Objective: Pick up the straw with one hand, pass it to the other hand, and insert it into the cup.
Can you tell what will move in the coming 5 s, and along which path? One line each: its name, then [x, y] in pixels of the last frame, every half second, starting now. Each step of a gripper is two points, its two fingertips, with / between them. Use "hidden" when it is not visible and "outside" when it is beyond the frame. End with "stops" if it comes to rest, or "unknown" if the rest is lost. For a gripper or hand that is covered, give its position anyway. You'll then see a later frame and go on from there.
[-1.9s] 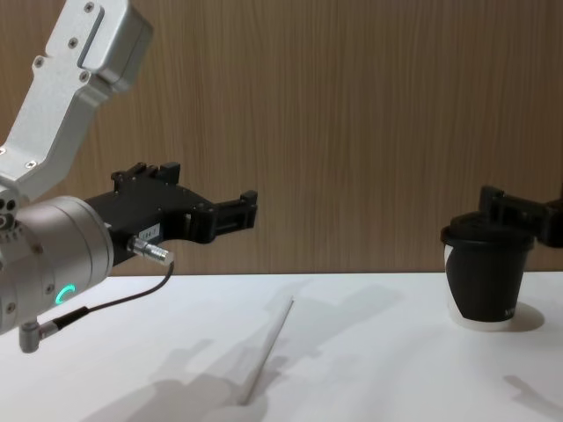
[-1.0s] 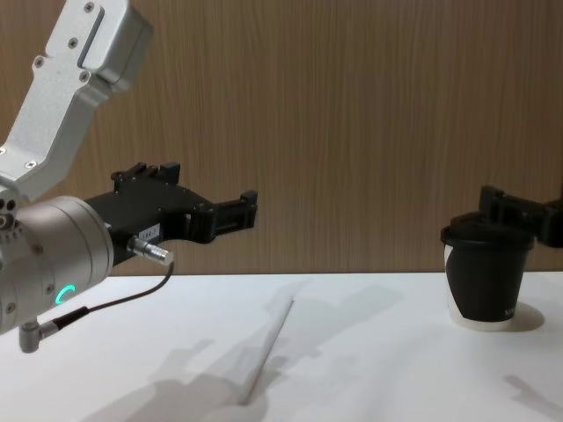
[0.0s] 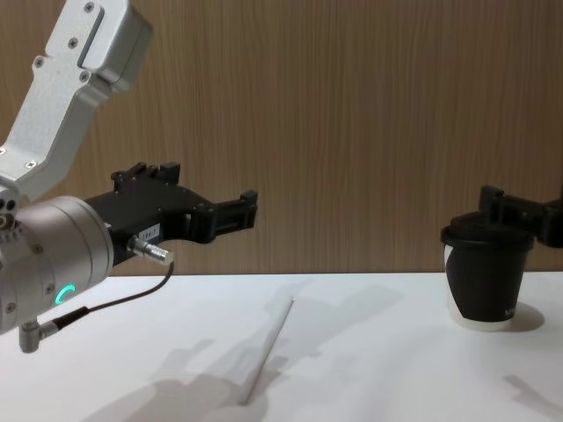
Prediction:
left gripper: [175, 173]/[252, 203] [175, 173]/[252, 203] [175, 173]/[252, 203] [175, 173]/[252, 203] [177, 173]/[254, 203] [186, 171]/[264, 200] [194, 169]/[273, 197] [196, 186]/[275, 213] [196, 207]/[275, 234] [199, 239]/[279, 262] [198, 259]/[278, 280]

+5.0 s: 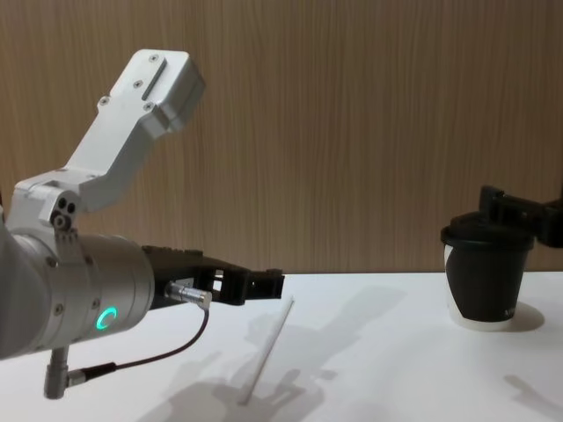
left gripper: [198, 259]/[278, 280] [201, 270]/[280, 292] [205, 278]/[285, 295] [209, 286]/[290, 302] [212, 297]/[292, 310] [214, 301]/[296, 314] [211, 303]/[291, 318] [205, 312]/[284, 328] [199, 322]/[277, 338] [194, 333]/[271, 349] [192, 341]/[270, 358]

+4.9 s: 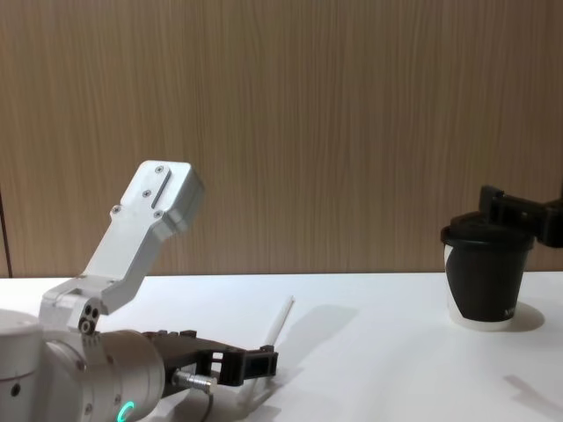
white straw: [268, 349] [267, 349] [266, 349] [264, 350] [262, 350] [261, 349] [259, 349] [256, 349] [253, 348] [250, 348] [247, 348]
left gripper: [192, 340]/[270, 357] [191, 346]/[270, 362] [193, 351]/[268, 365] [197, 352]/[264, 365] [200, 353]/[261, 364] [204, 353]/[257, 364] [207, 354]/[253, 363] [211, 355]/[249, 363] [214, 356]/[246, 363] [217, 357]/[242, 362] [221, 357]/[238, 362]

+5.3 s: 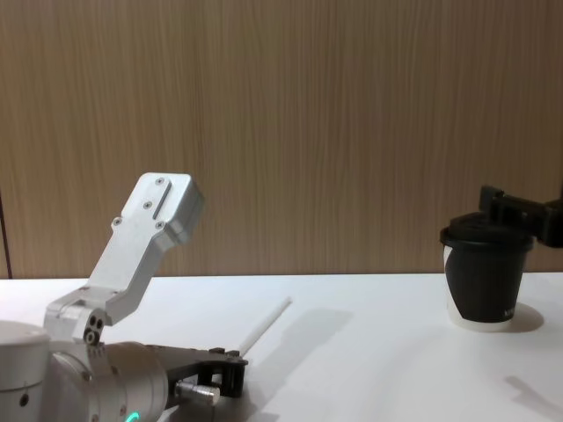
white straw: [245, 347] [245, 344] [248, 332] [261, 290] [284, 229] [314, 172] [336, 140] [358, 120] [369, 111] stops
left gripper: [223, 358]/[235, 361] [226, 359]/[232, 360] [227, 348]/[232, 350] [237, 307]/[242, 310] [254, 247]/[260, 249] [277, 192]/[283, 194] [295, 163]/[300, 165] [314, 145]/[319, 148] [324, 140]/[329, 142] stops
right gripper: [484, 198]/[561, 186] [484, 198]/[561, 186] [484, 198]/[561, 186] [484, 198]/[561, 186] [484, 198]/[561, 186] [484, 198]/[561, 186] [484, 198]/[561, 186] [484, 198]/[561, 186] [484, 198]/[561, 186] [484, 198]/[561, 186] [477, 186]/[555, 179]

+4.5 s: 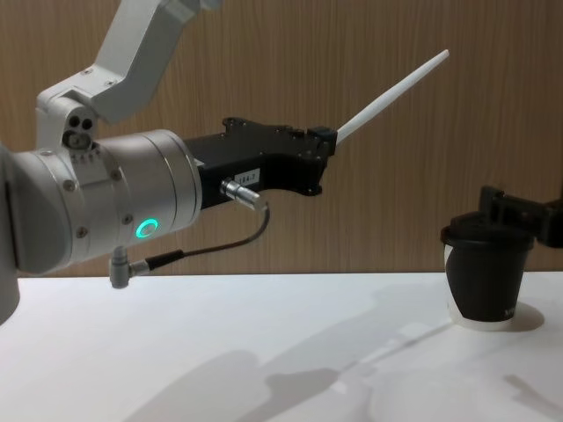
right gripper: [484, 198]/[561, 186] [477, 186]/[555, 179] [471, 175]/[547, 172] [465, 141]/[541, 148] [459, 105]/[515, 134] [447, 68]/[487, 117] [425, 64]/[464, 119] [402, 69]/[441, 127] [379, 72]/[420, 132] [363, 69]/[404, 128] [360, 66]/[401, 124]

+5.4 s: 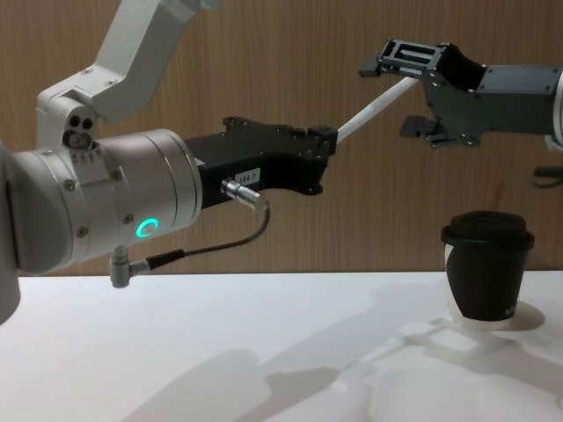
white straw: [373, 108] [373, 108] [374, 112] [376, 116] [379, 118] [380, 119] [384, 125] [395, 110] [417, 87] [447, 59] [472, 45]
left gripper: [327, 137]/[333, 140] [327, 137]/[333, 140] [327, 137]/[333, 140] [327, 137]/[333, 140] [327, 137]/[333, 140] [326, 137]/[334, 140] [317, 132]/[348, 144] [303, 127]/[366, 151] [295, 124]/[374, 156] stops
right gripper: [362, 69]/[403, 127] [365, 76]/[398, 123] [375, 88]/[391, 111] [382, 96]/[388, 103] [385, 98]/[388, 102] [386, 98]/[389, 102] [389, 92]/[392, 95] [397, 74]/[401, 77] [416, 47]/[420, 50] [441, 20]/[446, 23] [461, 9]/[467, 11]

